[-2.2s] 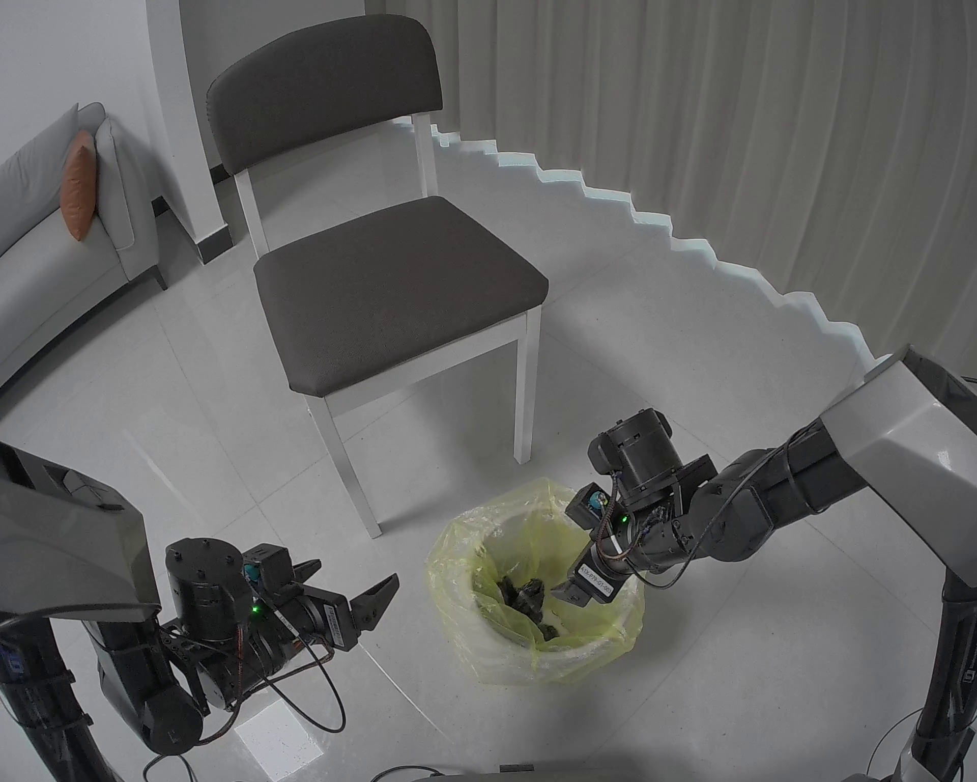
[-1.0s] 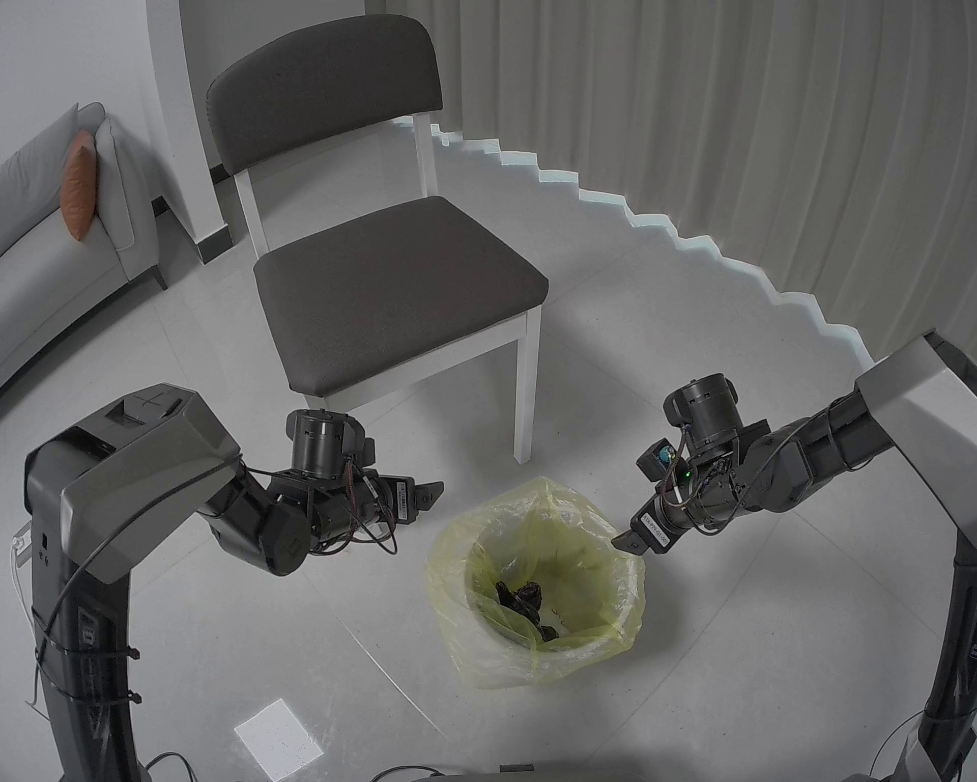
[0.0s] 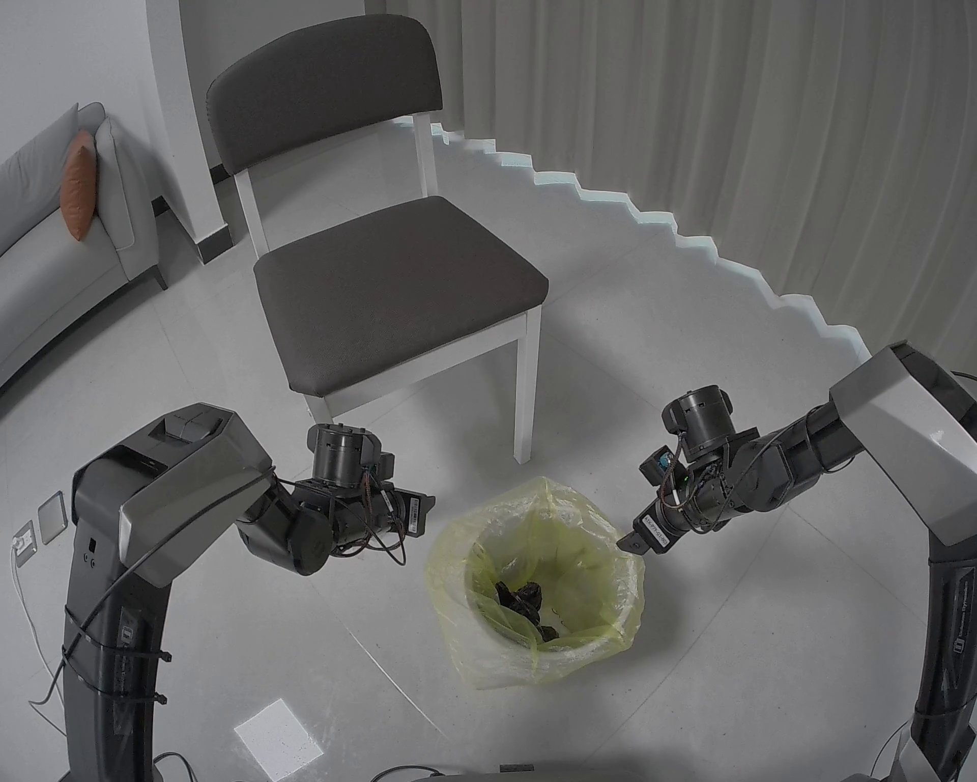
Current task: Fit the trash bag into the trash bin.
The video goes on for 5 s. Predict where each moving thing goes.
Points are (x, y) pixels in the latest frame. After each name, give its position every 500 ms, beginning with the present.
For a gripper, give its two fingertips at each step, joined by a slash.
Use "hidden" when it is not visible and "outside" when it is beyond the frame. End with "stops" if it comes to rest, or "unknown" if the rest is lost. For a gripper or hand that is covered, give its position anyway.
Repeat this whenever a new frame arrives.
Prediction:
yellow trash bag: (536, 585) (536, 586) (537, 586) (537, 586) (535, 586) (533, 577) (533, 557) stops
white trash bin: (545, 588) (545, 588) (545, 588) (545, 588) (545, 587) (544, 579) (540, 559) stops
robot's left gripper: (407, 498)/(433, 504) (450, 529)/(453, 530) (467, 525)/(470, 526) (476, 526)/(479, 526) (446, 502)/(449, 503) (422, 529)/(425, 529) (412, 514)/(463, 522) (416, 541)/(473, 551) (441, 551)/(450, 553) (442, 548)/(445, 548) (457, 511)/(460, 512)
robot's right gripper: (622, 543)/(671, 497) (627, 547)/(676, 502) (629, 551)/(677, 507) (629, 554)/(677, 512) (633, 561)/(680, 519) (640, 568)/(687, 525) (644, 567)/(692, 522) stops

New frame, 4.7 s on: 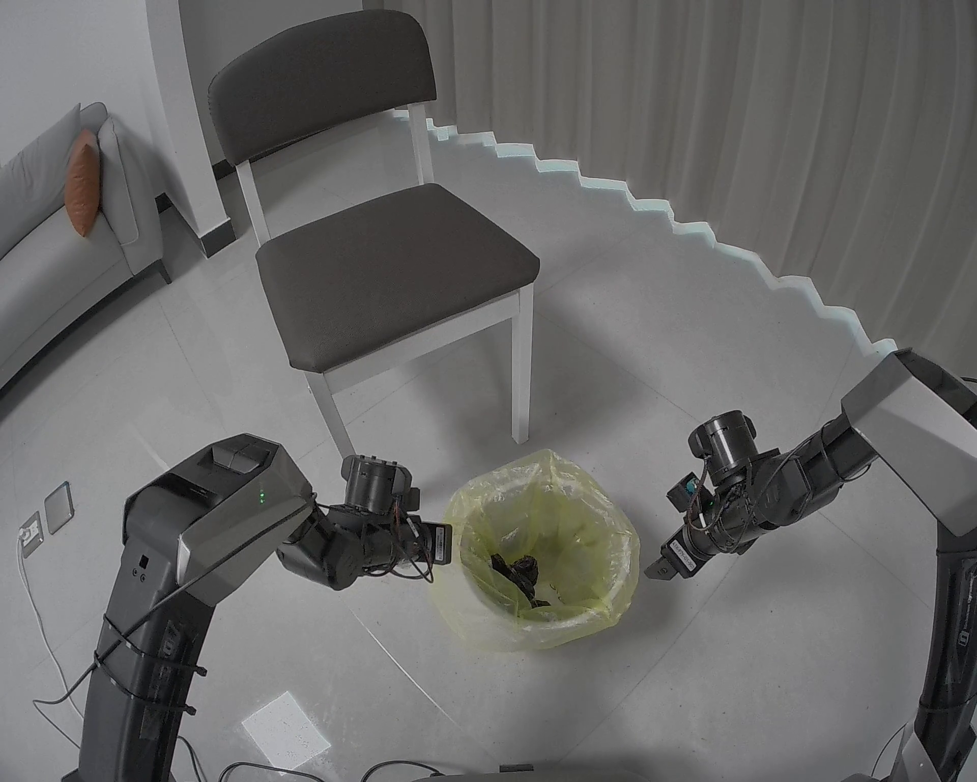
robot's left gripper: (447, 537)/(450, 537) (461, 506)/(464, 507) (458, 537)/(461, 538) (437, 491)/(485, 496) (417, 490)/(475, 496) (396, 490)/(455, 497) (392, 494)/(452, 502) (391, 493)/(452, 501) (387, 494)/(448, 503) (389, 497)/(449, 505) (381, 492)/(443, 501)
robot's right gripper: (650, 571)/(697, 527) (651, 568)/(698, 525) (649, 571)/(696, 529) (650, 576)/(696, 534) (656, 581)/(702, 538) (630, 571)/(680, 531) (602, 587)/(650, 548) (625, 569)/(627, 568) (645, 556)/(647, 554) (632, 562)/(635, 560) (626, 576)/(660, 551)

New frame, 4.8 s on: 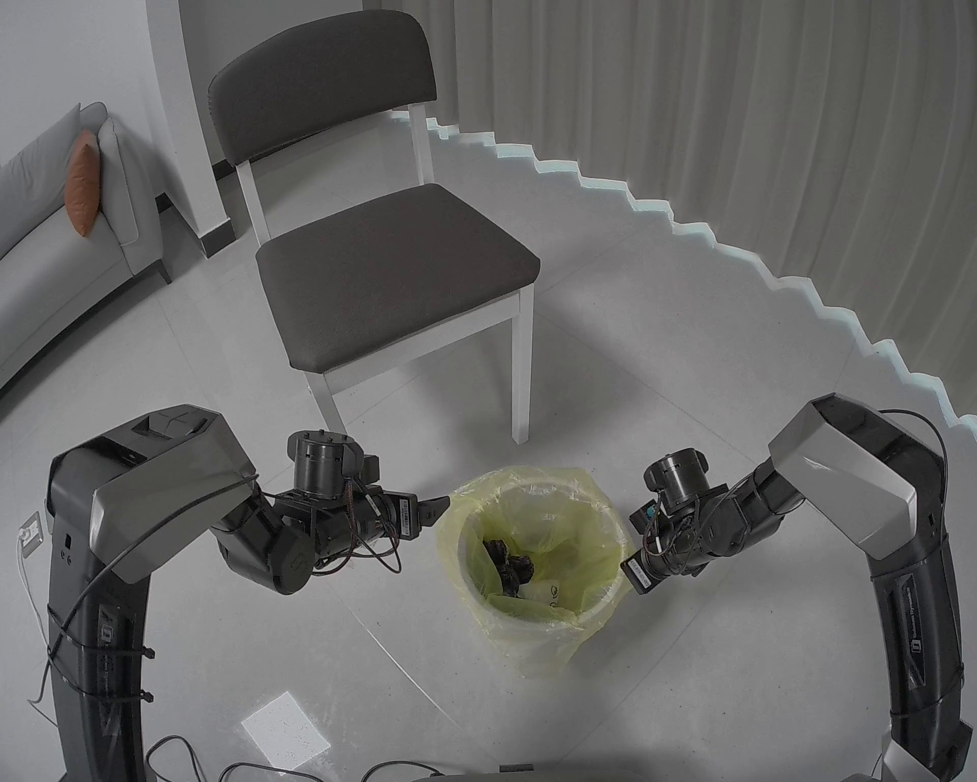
robot's left gripper: (387, 497)/(447, 505) (374, 473)/(436, 481) (308, 399)/(373, 397) (161, 359)/(221, 350) (46, 439)/(85, 452) (15, 595)/(85, 640) (51, 646)/(118, 677) (51, 650)/(127, 686) (76, 662)/(151, 713) (60, 657)/(133, 702) (57, 656)/(130, 700)
robot's right gripper: (633, 569)/(637, 566) (638, 571)/(688, 537) (679, 500)/(738, 472) (786, 443)/(850, 418) (926, 532)/(973, 495) (932, 636)/outside (925, 654)/(973, 611) (925, 654)/(974, 614) (928, 650)/(975, 614) (941, 635)/outside (976, 606)/outside

